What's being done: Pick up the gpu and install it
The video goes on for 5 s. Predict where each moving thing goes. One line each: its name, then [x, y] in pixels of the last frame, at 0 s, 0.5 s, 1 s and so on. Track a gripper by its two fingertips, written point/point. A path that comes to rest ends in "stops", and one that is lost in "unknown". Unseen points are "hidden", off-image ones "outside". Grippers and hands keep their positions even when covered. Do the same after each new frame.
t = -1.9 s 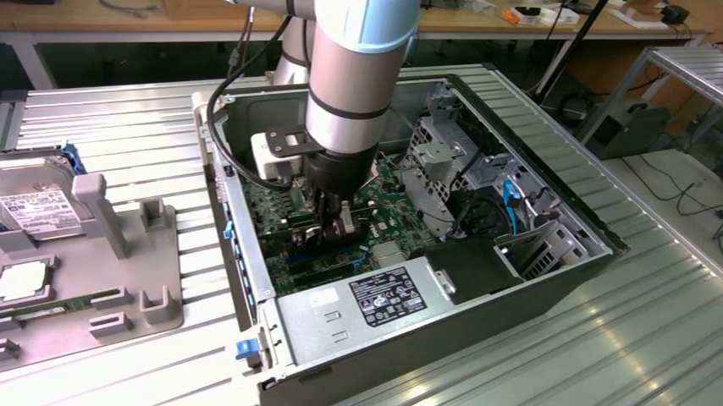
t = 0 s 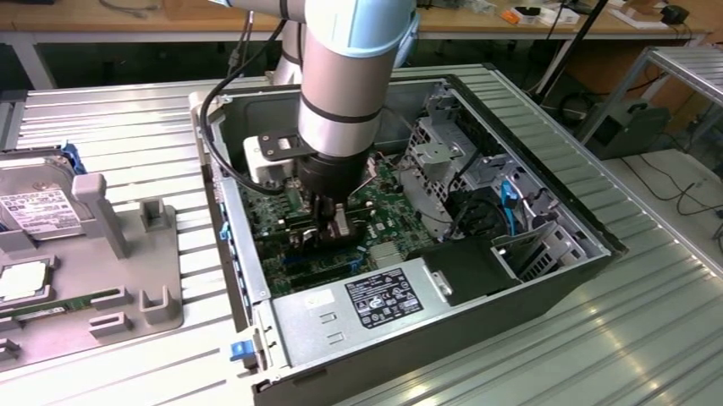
gripper: [316, 233]/[320, 243] [314, 229]/[321, 247] [315, 220]/[323, 242] [316, 221]/[321, 235] [319, 228]/[319, 228] [319, 228]/[319, 228] [319, 228]/[319, 228] [319, 228]/[319, 228] [318, 231]/[318, 231] [319, 221]/[319, 221] [311, 214]/[312, 214]

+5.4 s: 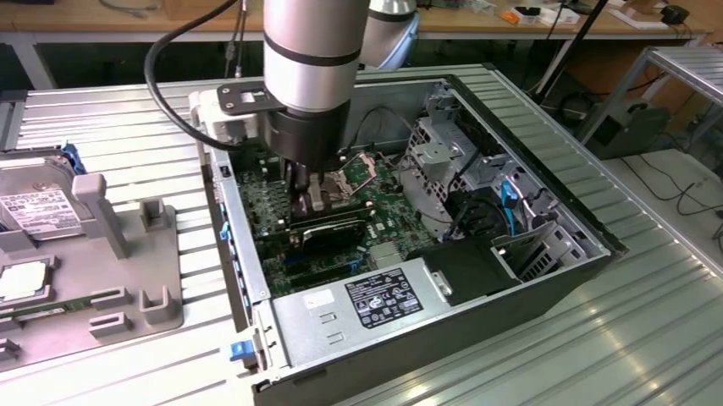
gripper: [294, 217]/[294, 217] [280, 220]/[280, 220] [266, 220]/[266, 220] [258, 221]/[258, 222] [254, 222]/[254, 222] [254, 223]/[254, 224] [254, 226]/[254, 226] [254, 227]/[254, 227] [256, 226]/[257, 226] [261, 225]/[261, 225] [275, 221]/[275, 221]

